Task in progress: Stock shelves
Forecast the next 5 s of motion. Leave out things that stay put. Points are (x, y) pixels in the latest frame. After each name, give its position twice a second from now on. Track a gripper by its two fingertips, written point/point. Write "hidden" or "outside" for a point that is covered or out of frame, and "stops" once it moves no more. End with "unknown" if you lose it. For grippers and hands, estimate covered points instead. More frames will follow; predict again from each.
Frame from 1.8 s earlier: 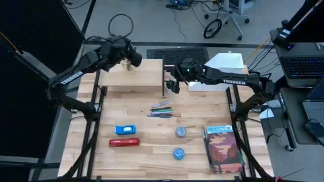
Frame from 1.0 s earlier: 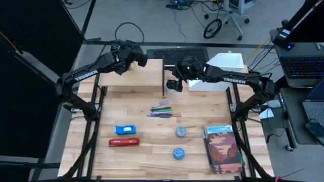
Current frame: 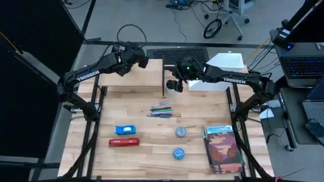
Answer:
dark flat pencil case: hidden (122, 54) (136, 61) (144, 68) (145, 73) (146, 79) (152, 93) (160, 101) stops
left gripper: (130, 58)/(129, 56) (123, 55)/(122, 53) (132, 58)/(131, 56) (138, 62)/(138, 61) (141, 67)/(141, 66) (144, 72)/(144, 70) (139, 76)/(139, 70) (138, 77)/(137, 70) (137, 78)/(136, 71) (134, 75)/(135, 69) (129, 67)/(132, 61)
right gripper: (167, 81)/(168, 69) (167, 81)/(168, 69) (159, 75)/(161, 64) (154, 74)/(156, 66) (151, 79)/(152, 74) (147, 84)/(148, 81) (156, 96)/(156, 94) (163, 103)/(163, 101) (163, 106)/(163, 102) (163, 103)/(164, 99) (166, 94)/(169, 87)

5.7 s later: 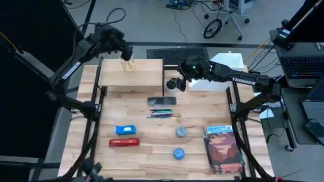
pale pink pen: (128, 59) (127, 59) (126, 60) (125, 60) (124, 59) (123, 56) (128, 51) (143, 69) (148, 75) (153, 84) (157, 93)
left gripper: (121, 55)/(128, 50) (122, 55)/(128, 51) (122, 55)/(128, 52) (122, 54)/(125, 53) (121, 54)/(122, 53) (119, 49)/(120, 48) (127, 42)/(128, 41) (144, 62)/(144, 60) (151, 70)/(151, 68) (150, 71)/(150, 68) (147, 70)/(146, 65)
right gripper: (170, 81)/(177, 71) (171, 81)/(177, 71) (171, 81)/(177, 71) (172, 81)/(177, 71) (172, 81)/(177, 71) (170, 79)/(176, 69) (162, 75)/(169, 65) (147, 79)/(150, 68) (146, 80)/(147, 76) (151, 87)/(152, 84) (157, 95)/(157, 93)

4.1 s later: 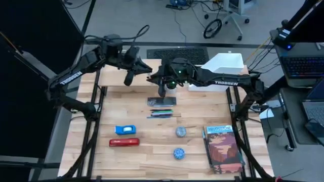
pale pink pen: (149, 76) (154, 85) (158, 95) (163, 105) stops
left gripper: (152, 71)/(152, 69) (149, 70)/(149, 67) (146, 70)/(145, 65) (143, 70)/(142, 63) (138, 65)/(136, 58) (133, 60)/(129, 53) (128, 56)/(125, 49) (128, 56)/(126, 50) (127, 57)/(128, 51) stops
right gripper: (146, 80)/(147, 77) (152, 88)/(153, 86) (158, 97)/(158, 95) (164, 105)/(164, 103) (166, 100)/(166, 95) (168, 95)/(169, 88) (170, 91)/(171, 81) (172, 89)/(173, 80) (174, 87)/(174, 79) stops

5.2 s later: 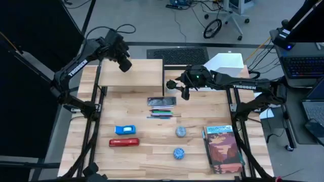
light blue pen: hidden hidden hidden hidden (142, 89) (165, 146) (164, 149) stops
left gripper: (127, 55)/(128, 54) (122, 53)/(123, 51) (123, 53)/(124, 51) (131, 58)/(131, 56) (138, 63)/(138, 61) (140, 67)/(140, 65) (138, 69)/(137, 68) (136, 74)/(136, 73) (136, 76)/(136, 74) stops
right gripper: (174, 87)/(175, 79) (174, 87)/(174, 78) (171, 85)/(171, 77) (162, 83)/(164, 75) (155, 82)/(156, 74) (155, 88)/(157, 80) (165, 105)/(165, 98) (170, 137)/(167, 131) (170, 145)/(164, 141) (168, 149)/(162, 146) (165, 147)/(162, 146)

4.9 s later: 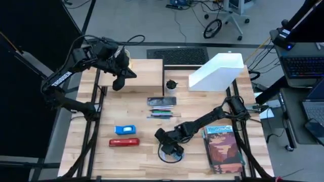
light blue pen: (163, 149) (162, 145) (161, 139) (163, 132) (164, 124) stops
gold mesh pen cup: (125, 60) (125, 60) (125, 60) (125, 60) (125, 60) (125, 60) (125, 60) (125, 60) (127, 59) (130, 55) (140, 75)
left gripper: (137, 77)/(137, 75) (137, 77)/(137, 75) (137, 76)/(137, 75) (137, 75)/(137, 73) (138, 74)/(138, 72) (132, 60)/(128, 53) (120, 54)/(126, 47) (125, 57)/(132, 51) (129, 56)/(132, 54) (127, 53)/(129, 52) (138, 80)/(139, 78)
right gripper: (166, 148)/(163, 147) (164, 144)/(162, 143) (162, 137)/(161, 134) (161, 123)/(160, 117) (159, 109)/(158, 101) (167, 89)/(168, 81) (175, 79)/(179, 69) (177, 80)/(181, 71) (177, 81)/(181, 71) (177, 80)/(181, 71) (176, 85)/(179, 78)

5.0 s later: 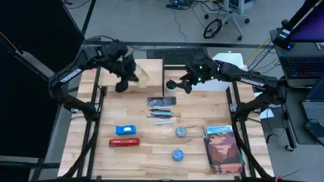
gold mesh pen cup: (140, 75) (144, 103) (148, 121) (149, 126) (151, 130) (152, 133) stops
left gripper: (138, 80)/(139, 78) (142, 106)/(143, 105) (146, 124)/(147, 121) (147, 129)/(149, 124) (149, 134)/(151, 126) (147, 128)/(148, 118) (139, 105)/(139, 96) (132, 82)/(130, 73) (130, 78)/(128, 69) stops
right gripper: (176, 85)/(179, 78) (183, 104)/(182, 99) (188, 117)/(184, 112) (188, 119)/(184, 114) (189, 121)/(185, 116) (187, 119)/(183, 114) (180, 110)/(177, 103) (173, 101)/(171, 92) (171, 98)/(170, 88) (171, 95)/(170, 85) (172, 93)/(171, 84)

